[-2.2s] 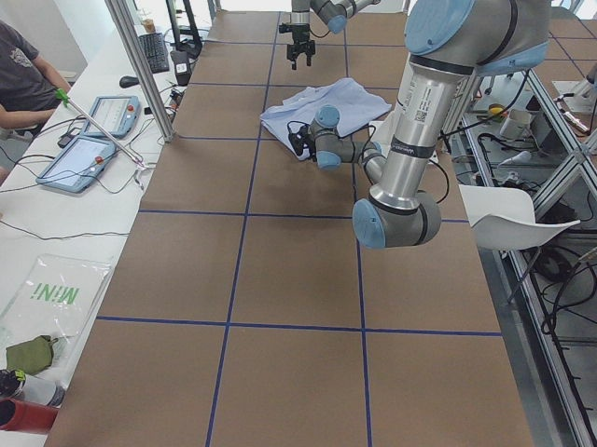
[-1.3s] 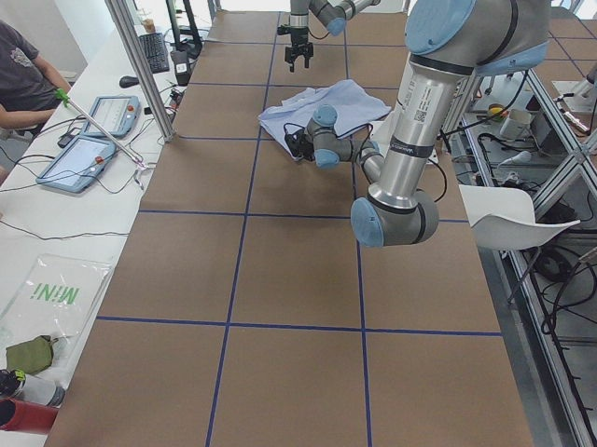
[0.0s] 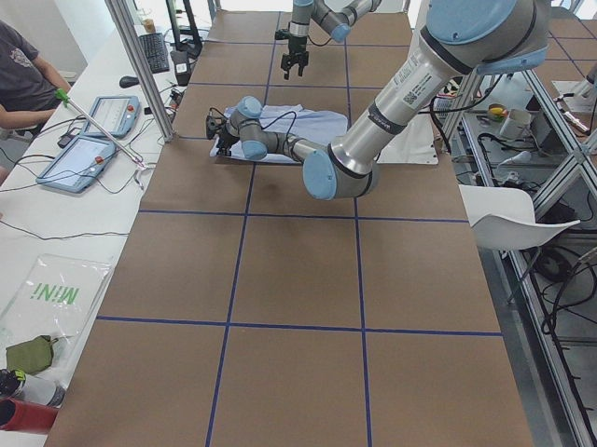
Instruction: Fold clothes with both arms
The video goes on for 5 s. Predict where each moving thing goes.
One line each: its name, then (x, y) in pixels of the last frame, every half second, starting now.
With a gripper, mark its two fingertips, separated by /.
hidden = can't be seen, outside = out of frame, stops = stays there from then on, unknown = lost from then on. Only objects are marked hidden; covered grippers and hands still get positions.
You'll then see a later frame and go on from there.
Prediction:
robot's left gripper: (220, 157)/(220, 148) (231, 168)/(231, 147) (232, 168)/(232, 145) (232, 166)/(232, 143) (231, 162)/(231, 140) (234, 157)/(234, 135) (235, 159)/(235, 137) stops
robot's right gripper: (287, 82)/(299, 79) (300, 108)/(307, 99) (307, 119)/(307, 106) (302, 110)/(300, 96) (303, 97)/(302, 83) (311, 105)/(315, 93) (320, 112)/(333, 106) (328, 117)/(344, 115) (327, 118)/(343, 116) (326, 120)/(342, 118) (328, 122)/(340, 120)

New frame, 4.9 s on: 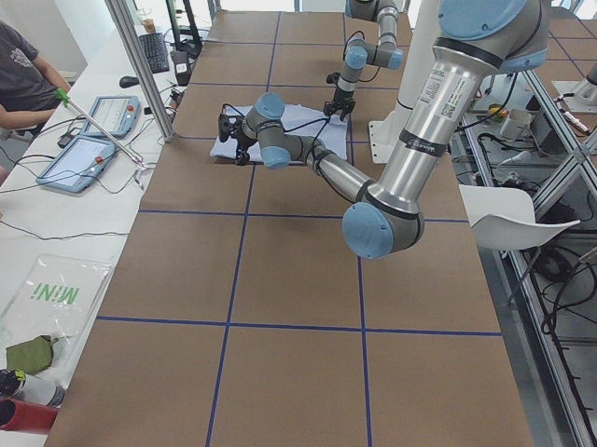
robot's left gripper: (234, 162)/(233, 140) (235, 162)/(234, 140) (235, 163)/(234, 141) (236, 164)/(234, 141) (236, 163)/(234, 140) (235, 163)/(234, 140) (237, 164)/(235, 141) (255, 163)/(249, 141) (316, 159)/(306, 139) (348, 164)/(337, 147) (349, 161)/(339, 146)
robot's right gripper: (327, 121)/(341, 120) (332, 121)/(337, 120) (331, 119)/(342, 118) (333, 121)/(348, 118) (332, 121)/(346, 118) (333, 121)/(345, 119) (337, 121)/(338, 121) (337, 116)/(338, 116) stops

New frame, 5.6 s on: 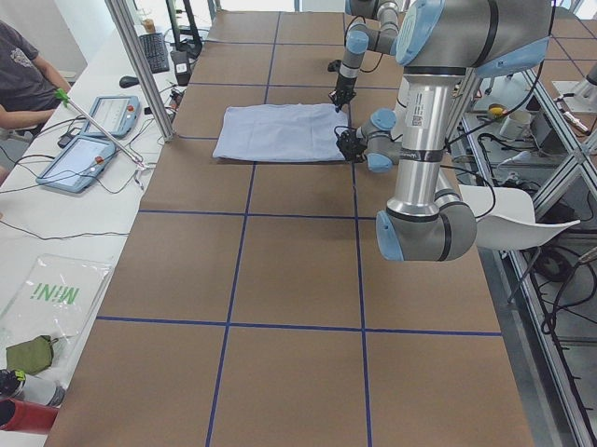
robot's left gripper: (347, 159)/(341, 151) (343, 155)/(343, 155) (349, 131)/(349, 130) (341, 102)/(341, 101) (311, 107)/(310, 107) (288, 118)/(288, 118) (263, 133)/(263, 133) (240, 156)/(237, 150) (232, 160)/(224, 140) (228, 164)/(228, 141) (212, 201)/(224, 179)
robot's right gripper: (337, 112)/(338, 112) (337, 111)/(337, 111) (341, 101)/(342, 101) (330, 78)/(331, 78) (302, 81)/(302, 81) (283, 90)/(284, 90) (270, 98)/(271, 98) (250, 110)/(259, 108) (234, 99)/(250, 94) (236, 75)/(247, 69) (254, 45)/(258, 38)

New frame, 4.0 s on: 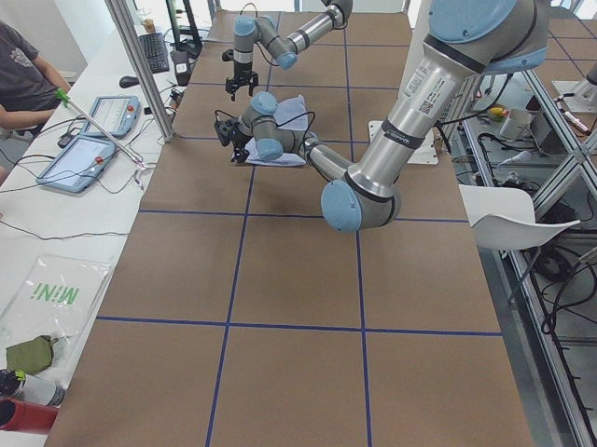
robot's left gripper: (232, 160)/(224, 139) (228, 165)/(228, 142) (211, 203)/(223, 181) (192, 257)/(214, 237) (204, 288)/(227, 263) (217, 303)/(236, 275) (227, 308)/(242, 278) (229, 306)/(244, 276) (227, 302)/(243, 273) (226, 297)/(242, 268) (224, 292)/(241, 263)
robot's right gripper: (233, 99)/(249, 94) (237, 74)/(247, 67) (255, 44)/(258, 37) (274, 29)/(274, 21) (285, 16)/(284, 8) (293, 14)/(292, 6) (296, 15)/(296, 7) stops

